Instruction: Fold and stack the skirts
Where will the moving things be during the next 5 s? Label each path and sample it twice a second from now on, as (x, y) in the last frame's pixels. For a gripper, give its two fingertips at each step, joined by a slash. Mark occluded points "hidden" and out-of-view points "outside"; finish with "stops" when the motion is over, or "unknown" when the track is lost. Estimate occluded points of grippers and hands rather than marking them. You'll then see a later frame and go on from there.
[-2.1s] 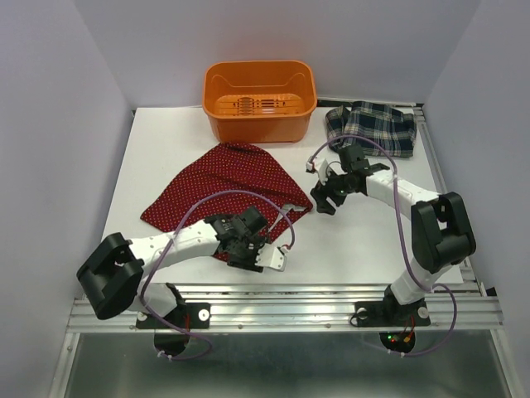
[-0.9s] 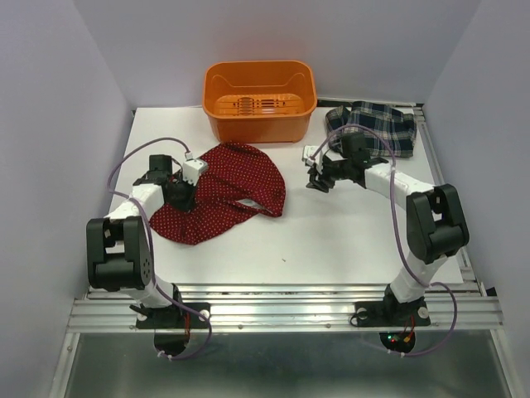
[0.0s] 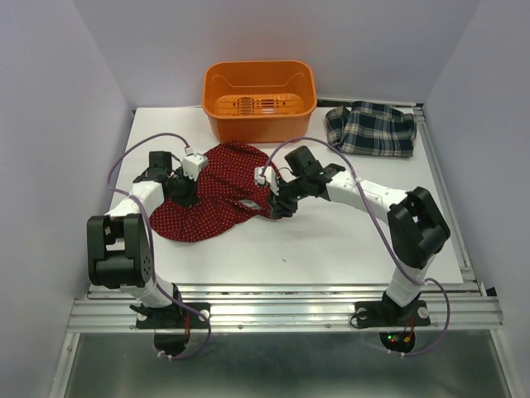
red polka-dot skirt: (220, 193) (220, 193) (220, 193) (219, 192) (221, 189) (237, 193) (269, 206) (285, 209) stops
robot's left gripper: (197, 200)/(197, 200) (197, 200)/(197, 200) (197, 200)/(197, 200) (196, 199)/(196, 199) (191, 174)/(191, 174) (238, 223)/(238, 223) (302, 258)/(302, 260) (288, 205)/(293, 228) (233, 198)/(241, 210) (308, 236)/(307, 256) (323, 246)/(321, 265)
robot's right gripper: (270, 216)/(271, 208) (275, 215)/(276, 208) (272, 219)/(274, 209) (281, 211)/(281, 211) (303, 144)/(303, 144) (318, 148)/(318, 148) (352, 164)/(352, 164) (361, 168)/(372, 152) (346, 165)/(357, 154) (361, 185)/(373, 180) (359, 190)/(365, 188)

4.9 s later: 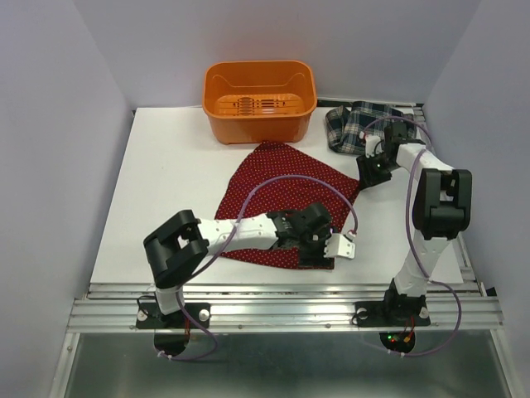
robot's left gripper: (322, 247)/(319, 266) (330, 255)/(326, 273) (329, 268)/(329, 268) (321, 277)/(320, 279) (328, 229)/(329, 246) (240, 211)/(243, 218) (242, 241)/(242, 246) (264, 233)/(263, 248) (240, 250)/(240, 264) (236, 255)/(235, 270) (235, 256)/(234, 271)
robot's right gripper: (359, 189)/(368, 186) (358, 188)/(361, 187) (359, 185)/(361, 184) (360, 178)/(362, 177) (358, 166)/(362, 165) (339, 182)/(343, 180) (337, 178)/(341, 176) (328, 179)/(342, 165) (341, 237)/(341, 223) (352, 265)/(348, 252) (348, 270)/(344, 260)

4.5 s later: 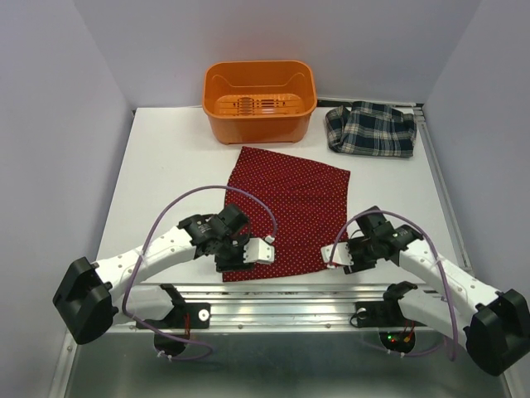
red polka-dot skirt: (287, 215) (286, 214) (285, 214) (285, 213) (285, 213) (283, 214) (281, 219) (279, 217) (280, 211) (273, 208) (273, 208)
robot's left gripper: (236, 255)/(235, 270) (235, 256)/(234, 271) (235, 272)/(231, 286) (232, 275)/(229, 286) (232, 274)/(232, 274) (235, 261)/(235, 261) (221, 245)/(221, 245) (217, 195)/(217, 195) (229, 173)/(229, 173) (223, 162)/(229, 172) (209, 167)/(222, 179)
robot's right gripper: (352, 265)/(348, 252) (348, 270)/(344, 260) (341, 259)/(341, 259) (341, 259)/(341, 259) (341, 259)/(341, 259) (343, 249)/(343, 249) (354, 249)/(354, 249) (348, 219)/(348, 219) (347, 205)/(347, 205) (341, 201)/(341, 191) (325, 176)/(330, 164)

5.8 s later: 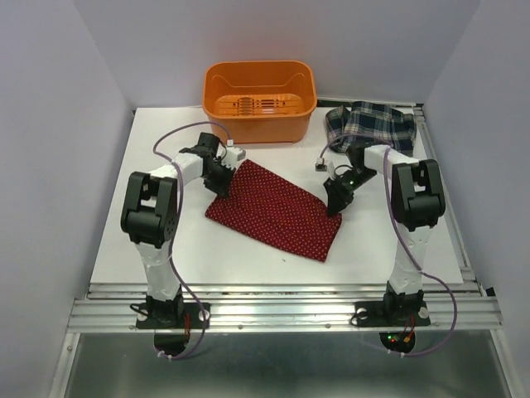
red polka-dot skirt: (274, 211) (267, 202) (267, 202) (269, 207) (271, 211) (271, 211) (271, 212) (272, 217) (276, 234) (278, 241) (274, 238)
robot's left gripper: (226, 195)/(228, 196) (235, 157)/(244, 163) (213, 165)/(225, 175) (209, 174)/(223, 188) (265, 238)/(267, 257) (282, 256)/(283, 271) (288, 263)/(288, 266) (288, 271)/(288, 271) (300, 285)/(300, 285) (297, 253)/(297, 253) (275, 219)/(275, 219)
robot's right gripper: (327, 217)/(329, 215) (303, 240)/(306, 238) (297, 213)/(303, 209) (303, 229)/(305, 229) (303, 240)/(303, 240) (305, 244)/(305, 244) (305, 244)/(305, 244) (299, 213)/(308, 213) (280, 189)/(288, 187) (276, 212)/(279, 211) (278, 215)/(280, 214)

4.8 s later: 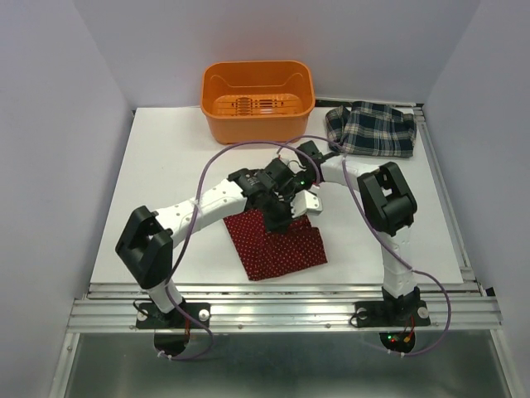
red polka-dot skirt: (276, 240) (272, 236) (270, 233) (270, 230) (270, 228) (269, 223) (268, 222) (260, 214) stops
robot's left gripper: (285, 231)/(285, 231) (270, 214)/(270, 214) (266, 210)/(266, 210) (266, 208)/(266, 210) (263, 198)/(266, 208) (258, 170)/(263, 181) (259, 202)/(264, 205) (250, 197)/(253, 196) (243, 193)/(248, 194) (245, 224)/(248, 221) (233, 200)/(240, 202)
robot's right gripper: (278, 214)/(279, 213) (279, 216)/(280, 215) (279, 217)/(280, 216) (282, 200)/(290, 195) (313, 191)/(320, 189) (297, 210)/(300, 210) (278, 201)/(281, 203) (271, 199)/(274, 201) (268, 185)/(274, 188) (261, 228)/(267, 233) (259, 209)/(267, 209)

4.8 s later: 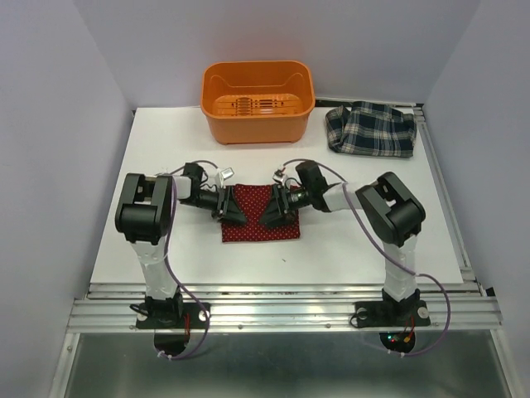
robot's left gripper: (243, 222)/(246, 219) (198, 138)/(223, 159) (245, 188)/(256, 204) (274, 159)/(285, 178) (271, 151)/(279, 170) (270, 182)/(275, 201) (274, 170)/(277, 191) (276, 174)/(275, 194) (275, 184)/(273, 195) (275, 190)/(274, 192) (272, 193)/(272, 193)
robot's right gripper: (258, 222)/(265, 226) (275, 190)/(292, 180) (297, 216)/(315, 219) (289, 210)/(301, 214) (287, 193)/(295, 195) (289, 196)/(289, 196) (282, 201)/(282, 201) (279, 197)/(279, 197) (278, 196)/(278, 196) (277, 194)/(277, 193) (275, 201)/(288, 192)

